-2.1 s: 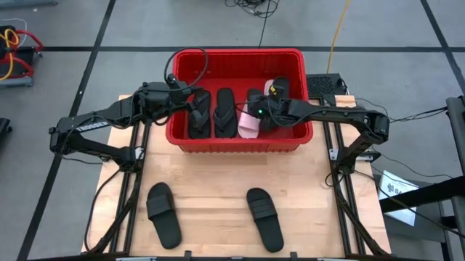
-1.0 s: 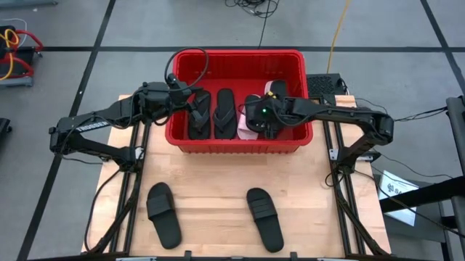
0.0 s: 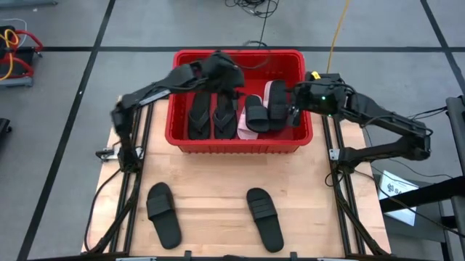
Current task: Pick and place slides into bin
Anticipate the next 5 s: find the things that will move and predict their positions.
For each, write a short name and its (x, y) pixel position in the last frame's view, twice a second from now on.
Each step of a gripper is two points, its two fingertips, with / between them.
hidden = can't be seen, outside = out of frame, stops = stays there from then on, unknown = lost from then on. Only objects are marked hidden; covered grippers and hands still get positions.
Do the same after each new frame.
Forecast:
small black slide sandal: (256, 114) (256, 114) (256, 115) (256, 114) (255, 107) (255, 102) stops
pink slide sandal: (248, 118) (248, 118) (248, 118) (248, 117) (249, 112) (249, 107) stops
robot's left gripper: (244, 87)/(245, 94) (253, 113)/(252, 120) (257, 120)/(254, 127) (252, 126)/(250, 132) (252, 120)/(250, 126) (249, 110)/(249, 117) (253, 123)/(252, 129) (252, 119)/(252, 125) (241, 105)/(241, 112) (219, 113)/(221, 121) (200, 147)/(202, 155)
robot's right gripper: (279, 100)/(283, 91) (282, 102)/(286, 93) (283, 103)/(286, 94) (283, 103)/(286, 94) (283, 103)/(286, 94) (283, 103)/(286, 94) (283, 103)/(286, 94) (283, 103)/(286, 94) (283, 104)/(286, 95) (281, 124)/(281, 115) (283, 146)/(281, 137)

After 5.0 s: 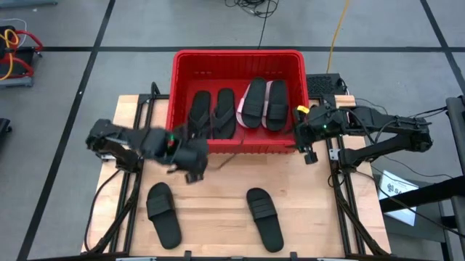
black slide sandal: (164, 215) (164, 215) (164, 215) (164, 212) (163, 203) (162, 196) (161, 191) (165, 194) (187, 201) (208, 198) (226, 194)
robot's left gripper: (200, 147)/(202, 155) (173, 191)/(176, 199) (162, 216)/(163, 224) (158, 204)/(159, 211) (154, 189)/(156, 195) (155, 186)/(158, 193) (156, 183)/(156, 185) (159, 185)/(159, 185) (179, 191)/(179, 192) (204, 177)/(204, 177) (227, 175)/(227, 175)
robot's right gripper: (283, 146)/(281, 137) (284, 163)/(281, 154) (284, 165)/(281, 156) (284, 165)/(280, 155) (284, 165)/(280, 155) (284, 164)/(280, 155) (284, 164)/(280, 155) (284, 164)/(280, 155) (282, 163)/(278, 154) (269, 164)/(265, 155) (258, 168)/(254, 159)

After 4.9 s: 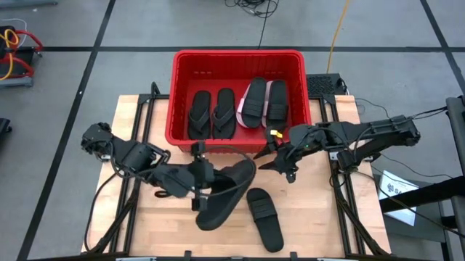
black slide sandal: (225, 194) (230, 193) (230, 188) (232, 183) (239, 145) (248, 99) (240, 79) (226, 82) (221, 93) (217, 104) (217, 110)
robot's left gripper: (225, 176)/(225, 176) (229, 174)/(229, 174) (232, 171)/(232, 171) (234, 165)/(234, 168) (227, 151)/(228, 160) (213, 133)/(215, 142) (193, 118)/(196, 127) (178, 116)/(180, 124) (178, 110)/(180, 118) stops
robot's right gripper: (259, 167)/(254, 159) (256, 167)/(251, 158) (254, 170)/(252, 166) (254, 167)/(253, 165) (265, 147)/(264, 145) (278, 116)/(278, 114) (263, 95)/(263, 94) (243, 99)/(243, 97) (243, 108)/(244, 107) (243, 119)/(244, 116) (240, 123)/(242, 115)

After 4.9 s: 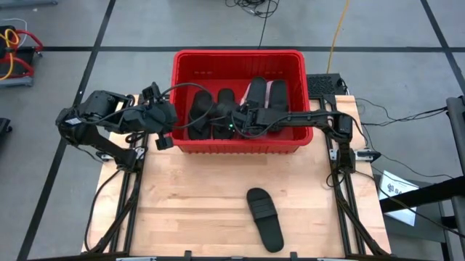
small black slide sandal: (254, 103) (255, 107) (256, 111) stops
black slide sandal: (217, 109) (217, 114) (217, 123) (217, 124) (217, 126) (217, 128) (217, 128) (217, 128) (217, 128) (215, 123) (208, 111)
red plastic bin: (239, 101) (239, 104) (240, 109) stops
pink slide sandal: (249, 105) (250, 108) (251, 112) stops
robot's left gripper: (178, 112)/(180, 120) (178, 112)/(180, 120) (178, 112)/(180, 120) (178, 112)/(180, 120) (185, 107)/(187, 113) (214, 117)/(216, 122) (221, 118)/(224, 123) (223, 122)/(226, 126) (226, 125)/(228, 128) (224, 122)/(225, 122) (205, 107)/(205, 107)
robot's right gripper: (242, 121)/(244, 115) (237, 126)/(239, 115) (236, 132)/(237, 120) (235, 131)/(234, 119) (237, 122)/(237, 109) (255, 114)/(257, 100) stops

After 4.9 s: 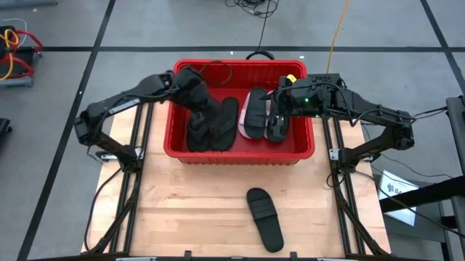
black slide sandal: (207, 110) (213, 116) (218, 120) (220, 118) stops
robot's left gripper: (208, 109)/(208, 109) (209, 115)/(209, 115) (217, 134)/(217, 134) (223, 126)/(223, 127) (225, 121)/(224, 124) (228, 115)/(226, 121) (220, 114)/(219, 120) (217, 107)/(217, 112) (218, 109)/(218, 114) (218, 111)/(218, 116) (216, 118)/(216, 122)

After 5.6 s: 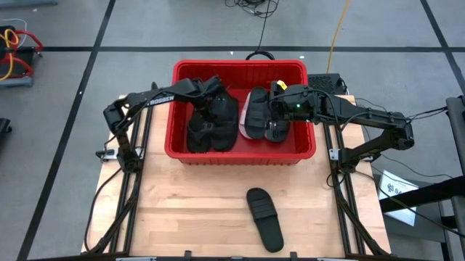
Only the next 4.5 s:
robot's left gripper: (220, 126)/(220, 126) (224, 129)/(223, 129) (221, 131)/(221, 131) (221, 134)/(221, 135) (223, 129)/(223, 130) (223, 125)/(221, 130) (223, 122)/(222, 128) (223, 113)/(222, 120) (218, 117)/(219, 125) (217, 137)/(217, 146)
robot's right gripper: (251, 117)/(253, 103) (251, 116)/(253, 102) (251, 116)/(252, 101) (251, 116)/(252, 101) (250, 115)/(252, 100) (250, 115)/(252, 100) (250, 115)/(252, 100) (267, 124)/(268, 109) (293, 161)/(288, 147) (293, 197)/(285, 185)

